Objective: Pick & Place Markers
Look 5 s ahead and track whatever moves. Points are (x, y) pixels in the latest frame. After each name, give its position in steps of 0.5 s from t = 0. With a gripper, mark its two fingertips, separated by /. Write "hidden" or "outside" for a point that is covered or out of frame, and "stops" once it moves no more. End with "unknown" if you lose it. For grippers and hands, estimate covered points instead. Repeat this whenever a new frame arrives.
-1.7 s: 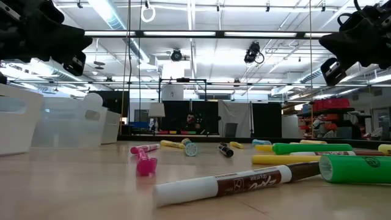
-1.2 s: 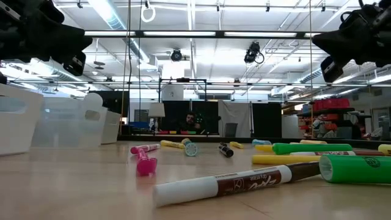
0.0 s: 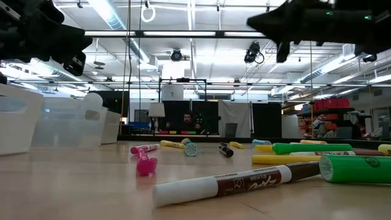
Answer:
light blue highlighter: (261, 143) (261, 143) (261, 143) (261, 143) (255, 128) (185, 40) (168, 20) (162, 22) (161, 26) (146, 38) (126, 52)
robot's left gripper: (91, 42)/(84, 35) (91, 43)/(84, 36) (91, 43)/(84, 35) (91, 42)/(84, 35) (99, 36)/(93, 28) (118, 38)/(105, 19) (149, 11)/outside (162, 15)/outside (162, 14)/(154, 6) (154, 17)/(151, 14) (132, 36)/(127, 33)
robot's right gripper: (245, 24)/(245, 26) (239, 85)/(243, 87) (256, 128)/(271, 129) (259, 149)/(268, 148) (264, 130)/(268, 130) (191, 50)/(193, 52) (169, 24)/(170, 27) (170, 39)/(172, 42) (171, 44)/(173, 47) (171, 46)/(173, 49) (172, 21)/(178, 34)

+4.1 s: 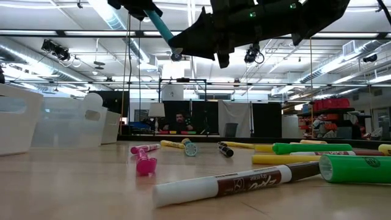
light blue highlighter: (161, 27) (142, 41) (122, 55) (98, 82) (98, 102) (98, 113) hidden hidden hidden hidden hidden
robot's left gripper: (161, 14)/(154, 8) (152, 19)/(148, 16) (125, 39)/(122, 38) (99, 71)/(98, 70) (100, 96)/(101, 95) (99, 106)/(101, 104) (90, 112)/(94, 111) (89, 123)/(92, 122) (114, 74)/(114, 74) (139, 33)/(139, 33) (137, 38)/(137, 37)
robot's right gripper: (171, 45)/(173, 48) (171, 46)/(173, 50) (174, 14)/(180, 28) (175, 14)/(181, 28) (176, 18)/(181, 31) (176, 19)/(181, 32) (176, 19)/(181, 32) (176, 19)/(181, 32) (187, 29)/(193, 39) (219, 97)/(228, 102) (218, 142)/(231, 144)

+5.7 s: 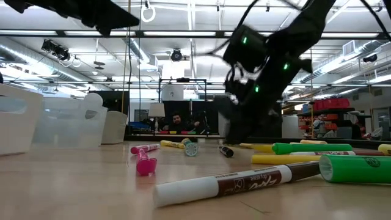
brown and white marker: (217, 141) (194, 85) (169, 39) (120, 29) (70, 19) hidden hidden hidden hidden hidden hidden
robot's left gripper: (140, 21)/(140, 21) (139, 18)/(129, 14) (154, 34)/(146, 33) (151, 26)/(149, 25) (97, 3)/outside outside outside outside outside (83, 36)/(79, 32) (147, 40)/(146, 35)
robot's right gripper: (227, 141)/(229, 141) (206, 71)/(207, 72) (194, 49)/(194, 50) (194, 48)/(194, 49) (193, 39)/(194, 46) (189, 28)/(191, 37) (186, 24)/(188, 33) (185, 24)/(188, 33) (185, 27)/(187, 36) (189, 58)/(194, 63) (205, 90)/(209, 91)

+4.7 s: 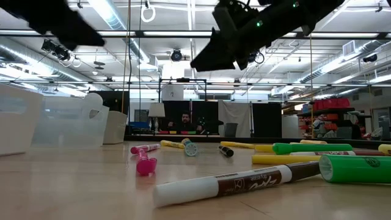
slim yellow highlighter: (239, 145) (239, 145) (239, 145) (239, 145) (239, 145) (239, 145) (238, 145) (220, 115) (208, 94) (204, 89) (204, 89)
robot's left gripper: (107, 42)/(103, 36) (153, 43)/(153, 39) (153, 58)/(155, 55) (164, 74)/(166, 72) (167, 78)/(169, 76) (168, 78)/(169, 76) (168, 78)/(169, 76) (170, 73)/(172, 68) (188, 71)/(188, 64) (188, 77)/(187, 73) (186, 80)/(185, 76)
robot's right gripper: (192, 67)/(197, 70) (205, 94)/(210, 95) (203, 98)/(208, 101) (203, 110)/(212, 115) (216, 125)/(223, 127) (236, 141)/(243, 139) (244, 156)/(245, 156) (227, 120)/(228, 120) (207, 91)/(207, 91) stops

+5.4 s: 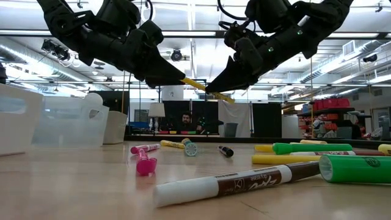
slim yellow highlighter: (204, 89) (196, 85) (130, 72) (86, 84) (82, 115) (82, 121) (74, 131) (67, 137) (65, 139) (61, 139) (60, 140)
robot's left gripper: (186, 82)/(184, 77) (185, 78)/(185, 76) (111, 64)/(109, 61) (53, 73)/(53, 71) (59, 106)/(60, 104) (64, 110)/(66, 108) (61, 115)/(66, 112) (111, 63)/(113, 54) (143, 111)/(143, 110) (101, 107)/(101, 107) (95, 95)/(95, 94)
robot's right gripper: (207, 90)/(207, 91) (207, 89)/(207, 90) (205, 76)/(206, 79) (203, 71)/(204, 74) (203, 71)/(204, 74) (202, 72)/(204, 75) (202, 72)/(204, 75) (202, 71)/(204, 74) (202, 70)/(203, 73) (202, 71)/(204, 75) (203, 73)/(205, 76)

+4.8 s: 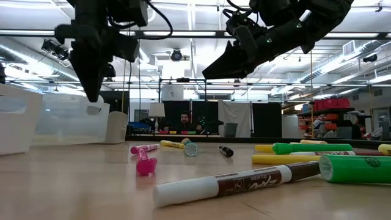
orange highlighter: (313, 143) (313, 143) (313, 143) (313, 143) (313, 143) (313, 143) (313, 143) (313, 143) (309, 140) (282, 114) (233, 67)
black and white marker: (225, 150) (225, 150) (225, 150) (225, 150) (225, 150) (225, 150) (227, 150) (236, 150) (245, 150) (257, 150) (266, 150)
robot's left gripper: (91, 101)/(91, 101) (129, 87)/(129, 87) (145, 119)/(145, 119) (117, 127)/(117, 127) (118, 119)/(118, 119) (181, 84)/(181, 84) (234, 84)/(234, 83) (236, 82)/(236, 82) (236, 82)/(236, 82) (224, 54)/(224, 54) (215, 54)/(214, 51)
robot's right gripper: (203, 74)/(205, 77) (203, 73)/(205, 76) (203, 72)/(204, 76) (203, 73)/(204, 76) (203, 73)/(205, 76) (225, 91)/(228, 91) (305, 118)/(315, 117) (318, 143)/(336, 142) (323, 149)/(327, 149) (283, 116)/(286, 116) (241, 70)/(241, 72)

